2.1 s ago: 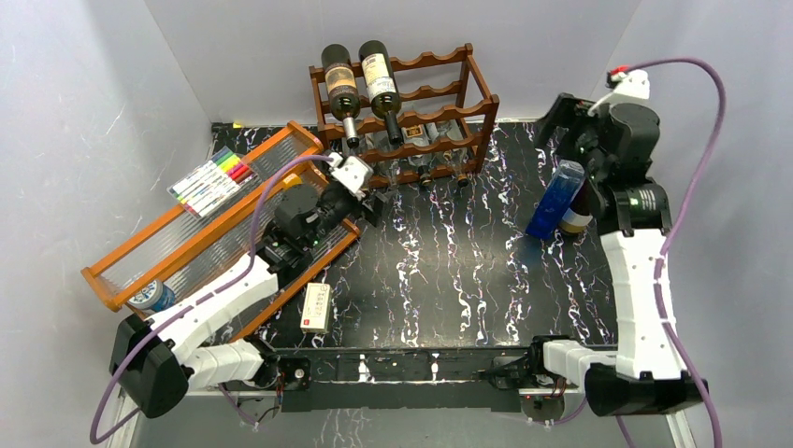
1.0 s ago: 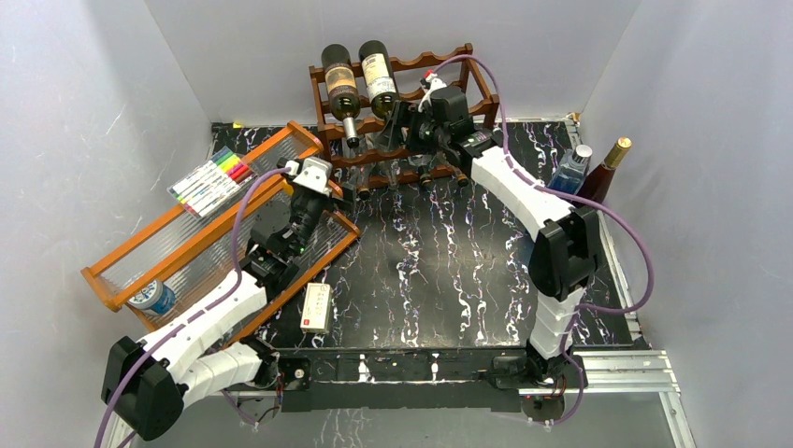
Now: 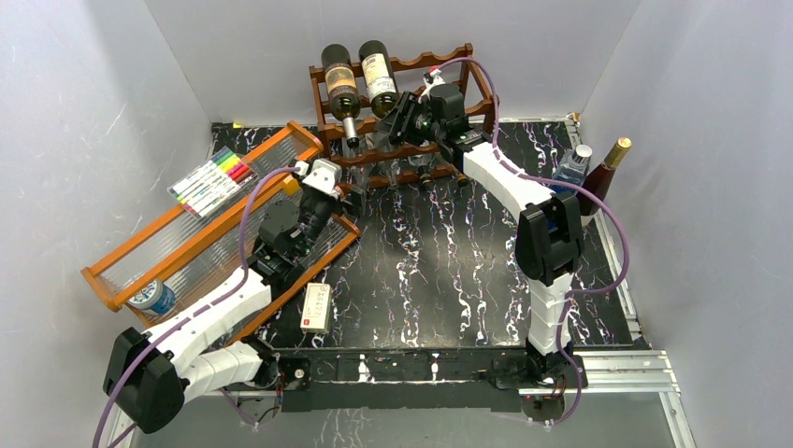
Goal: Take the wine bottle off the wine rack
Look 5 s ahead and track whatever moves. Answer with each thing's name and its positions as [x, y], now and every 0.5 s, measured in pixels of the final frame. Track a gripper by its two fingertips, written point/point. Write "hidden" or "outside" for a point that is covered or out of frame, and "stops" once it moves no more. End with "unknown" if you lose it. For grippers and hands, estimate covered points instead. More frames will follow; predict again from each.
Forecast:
wine bottle with white label: [380, 85] [380, 85] [380, 85] [380, 83] [379, 79] [385, 82] [399, 68] [404, 69] [413, 89] [418, 136] [419, 191]
robot's left gripper: [330, 159]/[369, 177] [332, 160]/[371, 178] [333, 161]/[372, 179] [335, 161]/[373, 180] [337, 162]/[375, 181] [339, 163]/[377, 182] [343, 165]/[380, 185] [348, 168]/[384, 189] [365, 172]/[396, 202] [380, 176]/[400, 217] [420, 196]/[423, 240]
robot's right gripper: [377, 126]/[390, 132] [381, 126]/[388, 130] [385, 123]/[391, 128] [389, 118]/[393, 124] [389, 113]/[392, 120] [398, 112]/[400, 119] [412, 101]/[413, 109] [420, 107]/[421, 115] [437, 132]/[437, 141] [446, 183]/[447, 192] [446, 229]/[450, 239]

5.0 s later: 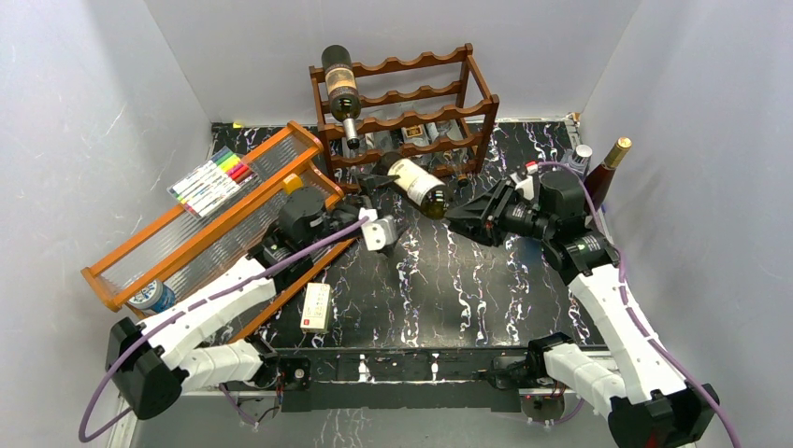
wine bottle with white label: [419, 188] [416, 222] [411, 232] [408, 254] [407, 254] [406, 255] [471, 251] [552, 246] [591, 234] [592, 231] [593, 227]
robot's left gripper: [400, 178]/[412, 223] [436, 214]/[432, 257] [437, 223]/[436, 255] [419, 230]/[432, 258] [416, 225]/[435, 246] [416, 227]/[435, 247] [414, 192]/[440, 223] [381, 178]/[412, 210] [351, 176]/[387, 200] stops
robot's right gripper: [446, 213]/[449, 223] [446, 244]/[451, 253] [447, 250]/[453, 258] [444, 220]/[467, 227] [437, 207]/[460, 209] [427, 210]/[436, 211] [469, 202]/[481, 202] [541, 203]/[554, 206] [603, 212]/[615, 220] [613, 202]/[624, 211] [606, 194]/[629, 214]

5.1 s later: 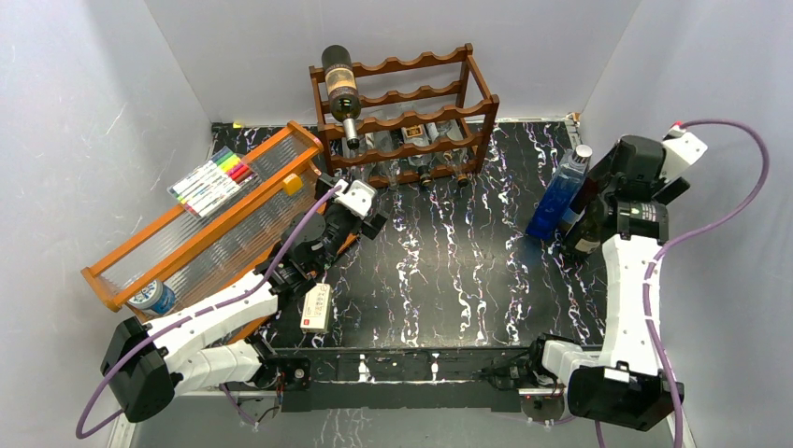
wine bottle with brown and gold label: [342, 89] [342, 89] [342, 89] [342, 89] [342, 89] [342, 89] [342, 89] [341, 88] [339, 85] [335, 84] [324, 87]
robot's left gripper: [347, 176]/[384, 200] [352, 180]/[387, 204] [356, 185]/[390, 209] [324, 175]/[364, 194] [307, 171]/[350, 187] [311, 172]/[353, 189] [319, 175]/[359, 194] stops
robot's right gripper: [612, 172]/[643, 198] [541, 126]/[577, 136] [430, 162]/[457, 161] [368, 141]/[397, 139] [348, 142]/[373, 146] [338, 137]/[357, 143] [337, 133]/[351, 139] [337, 132]/[345, 136] [340, 130]/[347, 134] [350, 115]/[355, 121] [353, 117]/[357, 123]

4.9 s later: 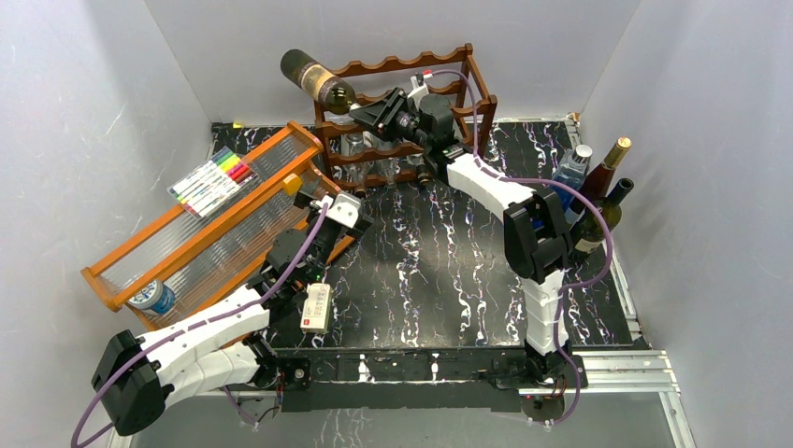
wine bottle with brown and gold label: [323, 85] [328, 94] [341, 90] [362, 82] [389, 100] [412, 142] [412, 212] [406, 247] [395, 263] [393, 265] [388, 262]
robot's left gripper: [323, 177]/[363, 197] [325, 178]/[364, 199] [330, 179]/[367, 201] [332, 180]/[370, 201] [333, 179]/[372, 201] [357, 182]/[389, 213] [399, 214]/[414, 253] [414, 235]/[421, 273] [417, 247]/[422, 274] [408, 235]/[418, 262] [401, 230]/[415, 256]
robot's right gripper: [351, 112]/[356, 118] [358, 117]/[362, 123] [368, 113]/[370, 120] [399, 105]/[400, 113] [441, 118]/[442, 126] [450, 174]/[453, 182] [452, 226]/[458, 233] [448, 248]/[454, 254] [436, 256]/[443, 261] [430, 232]/[448, 240] [416, 227]/[430, 232]

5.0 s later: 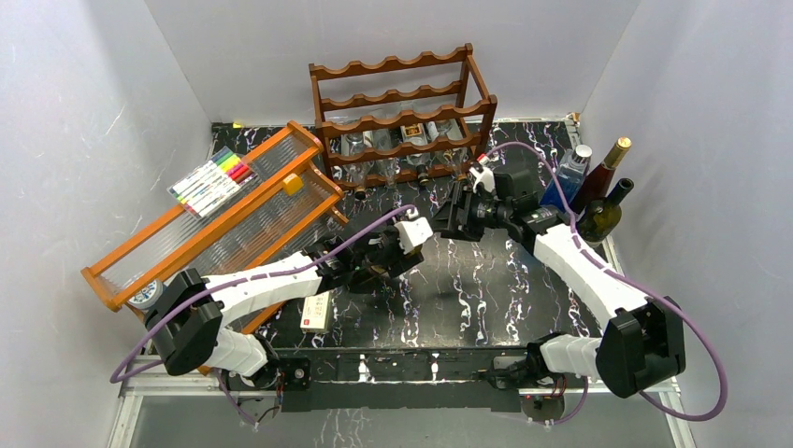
wine bottle with brown and gold label: [388, 262] [390, 261] [407, 252] [481, 226] [537, 224] [550, 226] stops
robot's left gripper: [402, 230]/[415, 256] [401, 230]/[415, 256] [398, 215]/[419, 250] [393, 202]/[417, 236] [388, 197]/[414, 230] [386, 196]/[413, 229] [385, 195]/[411, 228] [384, 193]/[410, 226] [382, 191]/[409, 224] [374, 189]/[402, 221] [372, 188]/[401, 220]
robot's right gripper: [424, 226]/[441, 233] [414, 223]/[425, 227] [430, 215]/[439, 216] [498, 199]/[510, 201] [549, 197]/[562, 201] [568, 196]/[581, 201] [573, 195]/[586, 200] [562, 185]/[597, 198] [501, 148]/[536, 149] [439, 176]/[473, 172] [441, 182]/[468, 178]

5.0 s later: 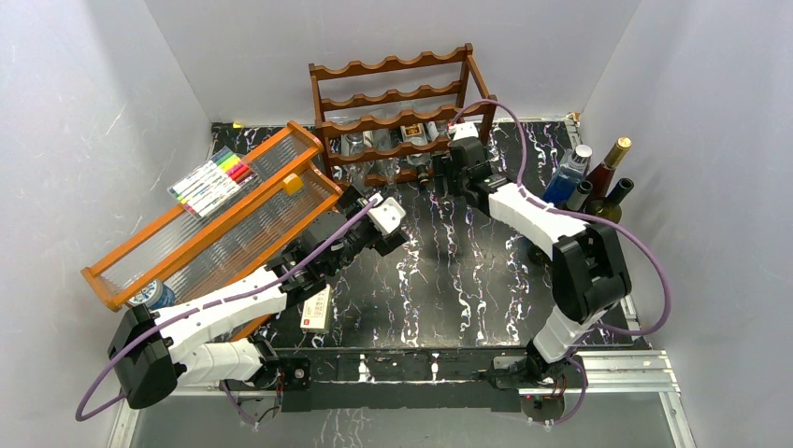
robot's right gripper: [442, 184]/[471, 180] [450, 177]/[474, 175] [451, 174]/[470, 173] [452, 173]/[467, 173] [454, 174]/[464, 174] [447, 177]/[473, 179] [422, 188]/[443, 188] [417, 180]/[437, 181] [415, 177]/[431, 179] [420, 178]/[428, 179] [424, 178]/[433, 179]

